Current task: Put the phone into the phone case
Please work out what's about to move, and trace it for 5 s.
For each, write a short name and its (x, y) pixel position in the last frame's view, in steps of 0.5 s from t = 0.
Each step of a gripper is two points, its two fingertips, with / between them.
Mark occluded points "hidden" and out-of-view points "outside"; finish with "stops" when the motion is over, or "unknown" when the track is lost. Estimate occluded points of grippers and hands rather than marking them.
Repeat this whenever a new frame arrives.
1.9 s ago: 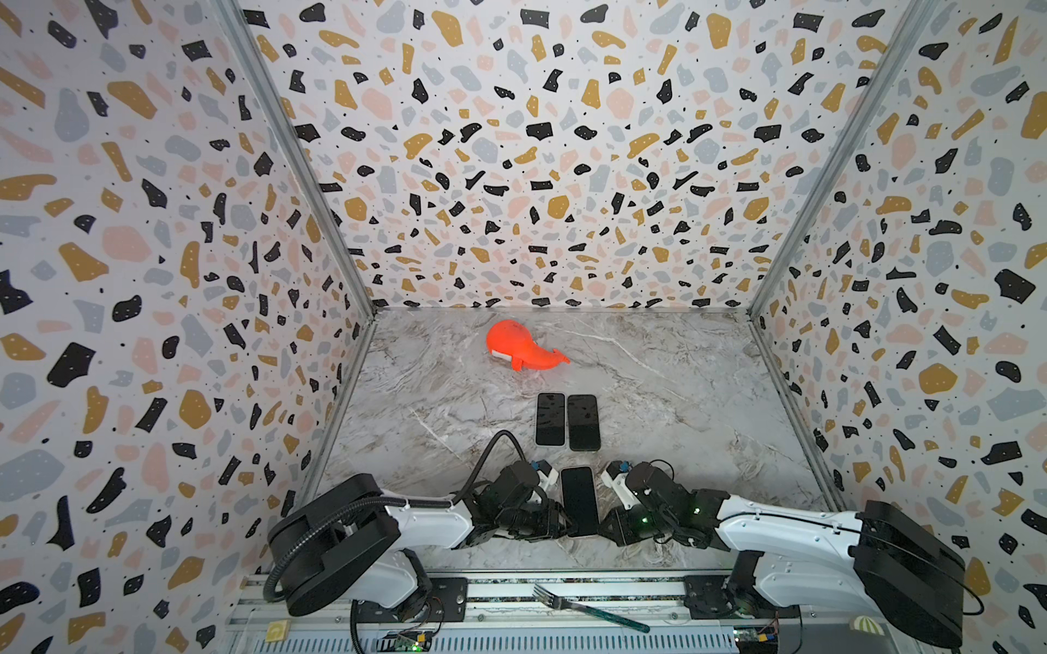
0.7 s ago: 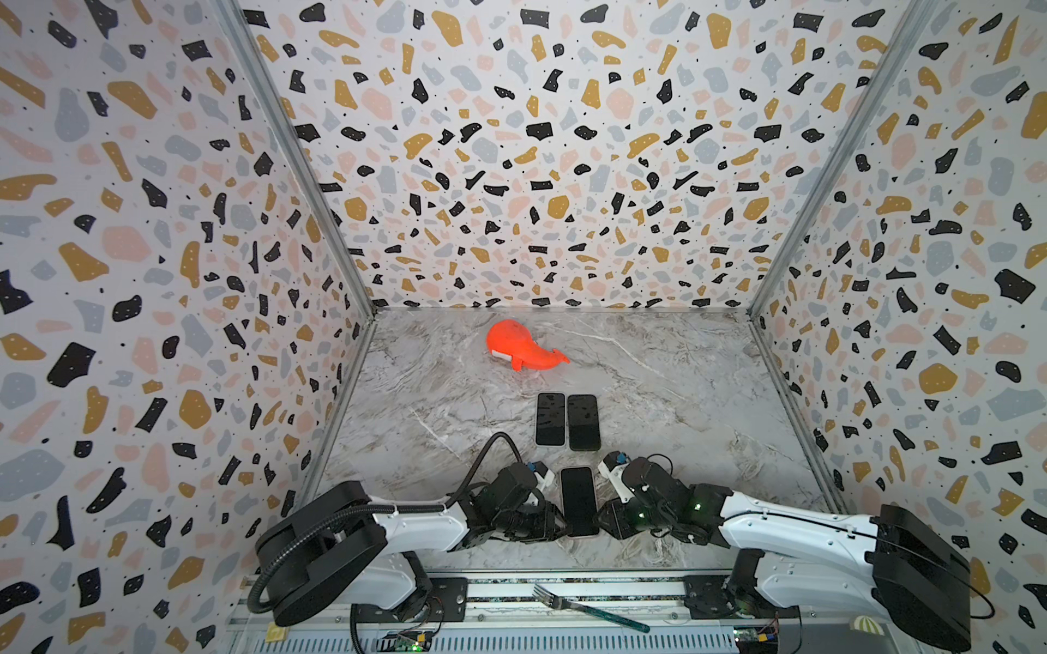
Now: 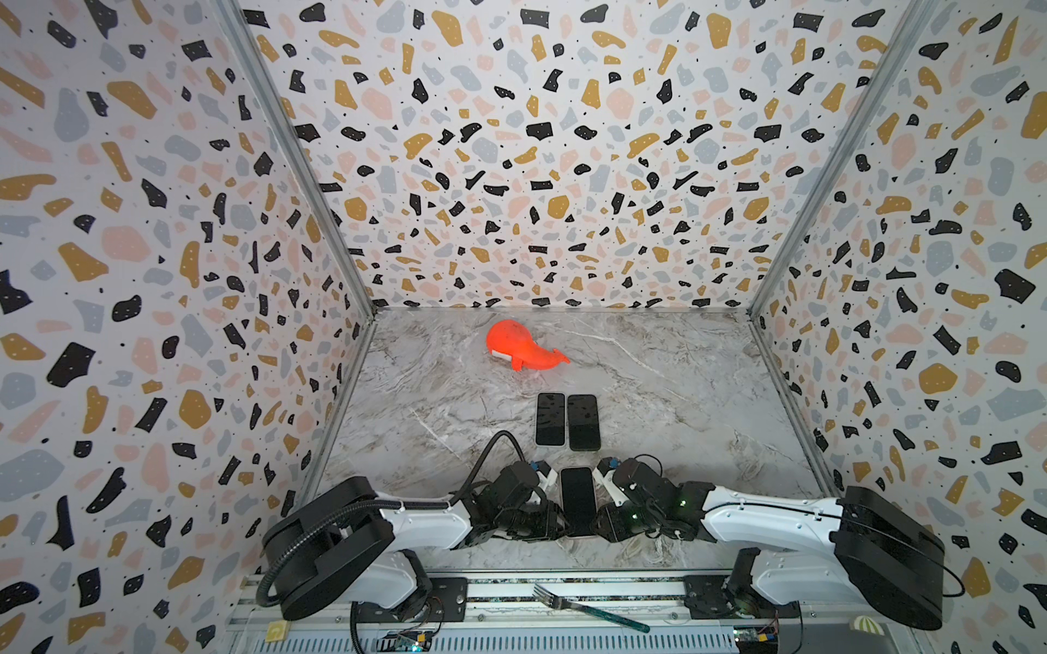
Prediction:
left gripper: (566, 525)/(564, 531) (566, 523)/(564, 530) (569, 523)/(566, 530) (569, 523)/(566, 530) (569, 523)/(566, 530) (573, 523)/(569, 530) (563, 519)/(560, 526) (554, 514)/(550, 522) (550, 509)/(546, 517) (554, 502)/(551, 511) (557, 498)/(552, 508)
right gripper: (594, 528)/(597, 522) (595, 525)/(599, 518) (595, 522)/(599, 515) (591, 479)/(594, 473) (587, 477)/(591, 471) (586, 474)/(589, 468) (580, 483)/(580, 471) (574, 492)/(571, 474) (573, 504)/(567, 481) (578, 521)/(569, 494) (579, 541)/(568, 512)

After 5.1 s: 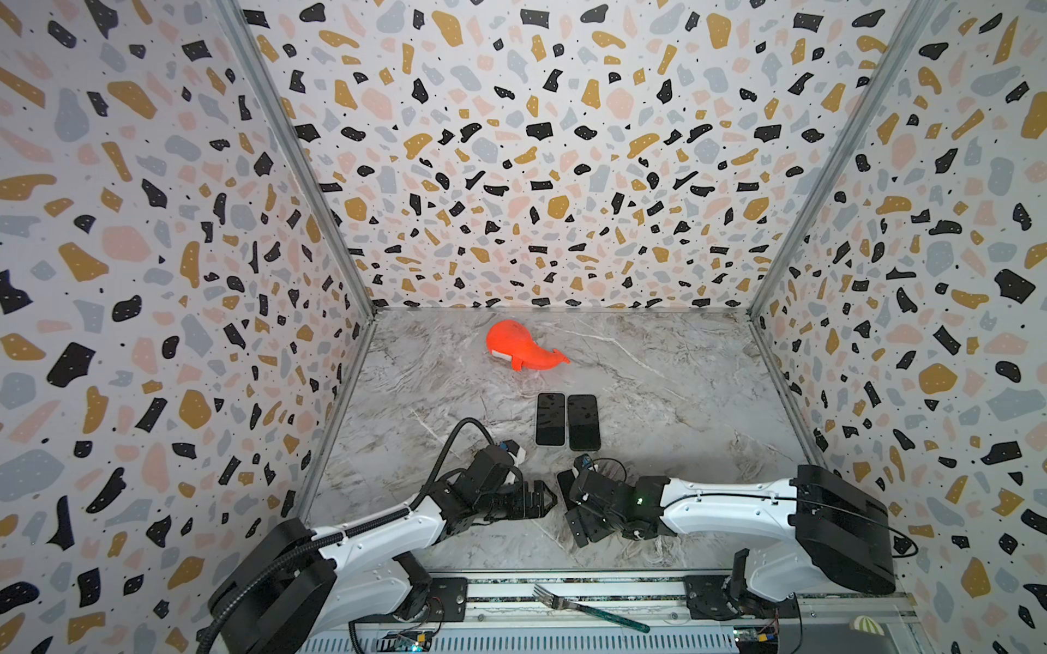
black phone in case: (582, 504) (582, 504) (582, 504) (601, 478) (620, 453) (622, 430) (620, 419) stops
left gripper: (556, 497)/(551, 507) (543, 479)/(538, 492) (543, 479)/(538, 492) (543, 474)/(539, 485) (543, 469)/(540, 479) (544, 445)/(541, 454) (545, 435)/(542, 445) (543, 433)/(540, 443) (506, 422)/(510, 431) (468, 411)/(481, 418) (430, 401)/(452, 405)
right gripper: (579, 544)/(568, 515) (571, 540)/(561, 510) (569, 531)/(564, 508) (588, 503)/(582, 479) (606, 475)/(600, 451) (608, 445)/(603, 420) (604, 432)/(602, 407) (604, 432)/(602, 407) (631, 422)/(639, 405) (659, 413)/(676, 404) (687, 404)/(713, 402)

